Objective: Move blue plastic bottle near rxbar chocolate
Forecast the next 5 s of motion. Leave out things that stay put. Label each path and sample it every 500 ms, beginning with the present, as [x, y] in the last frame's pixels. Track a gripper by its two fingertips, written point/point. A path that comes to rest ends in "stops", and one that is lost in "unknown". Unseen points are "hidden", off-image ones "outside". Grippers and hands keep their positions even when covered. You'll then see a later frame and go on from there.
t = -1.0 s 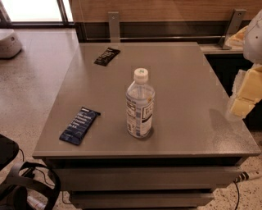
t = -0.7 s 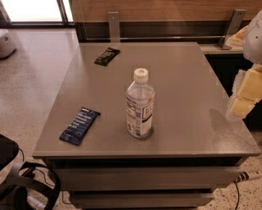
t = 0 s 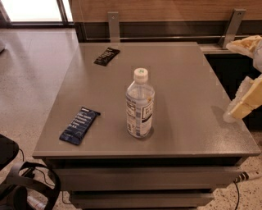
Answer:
clear plastic bottle with white cap: [140, 105] [140, 105] [140, 105] [140, 105] [140, 105] [140, 104] [140, 104] [139, 104] [138, 104] [143, 82] [149, 50]
robot gripper: [226, 119]/[227, 46] [202, 118]/[205, 48] [176, 116]/[178, 50] [158, 122]/[158, 61] [149, 127]/[149, 69] [143, 128]/[143, 75] [137, 120]/[139, 80] [130, 113]/[136, 85] [127, 111]/[133, 87] [131, 87]/[138, 65] [137, 55]/[144, 34]

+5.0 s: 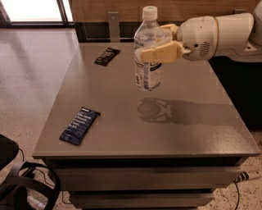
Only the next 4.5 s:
clear plastic bottle with white cap: [149, 50] [147, 29] [146, 13] [146, 19] [139, 30] [132, 38] [127, 41] [127, 42] stops
robot gripper: [137, 55]/[144, 34] [135, 31]/[143, 14] [133, 14]/[141, 1] [133, 18]/[141, 7] [127, 28]/[135, 18] [121, 35]/[128, 27] [116, 38]/[124, 30] [116, 40]/[124, 32] stops

